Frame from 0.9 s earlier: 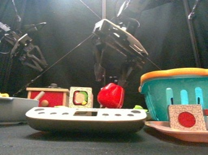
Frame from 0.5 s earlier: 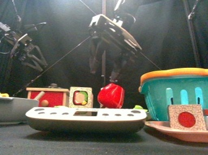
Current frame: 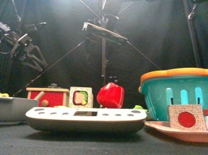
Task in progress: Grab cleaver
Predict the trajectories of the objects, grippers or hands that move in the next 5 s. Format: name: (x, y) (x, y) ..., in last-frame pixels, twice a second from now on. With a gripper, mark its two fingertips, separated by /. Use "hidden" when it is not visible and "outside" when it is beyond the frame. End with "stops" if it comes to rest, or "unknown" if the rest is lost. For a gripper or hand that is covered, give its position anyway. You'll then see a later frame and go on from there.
robot's right gripper: (88, 59)/(104, 63) (87, 68)/(102, 68) (89, 70)/(104, 70) (94, 67)/(109, 67) (93, 71)/(107, 72) (95, 72)/(107, 74) (95, 75)/(107, 76) (95, 76)/(107, 77) (95, 76)/(107, 77) (95, 76)/(107, 77) (97, 77)/(106, 78)

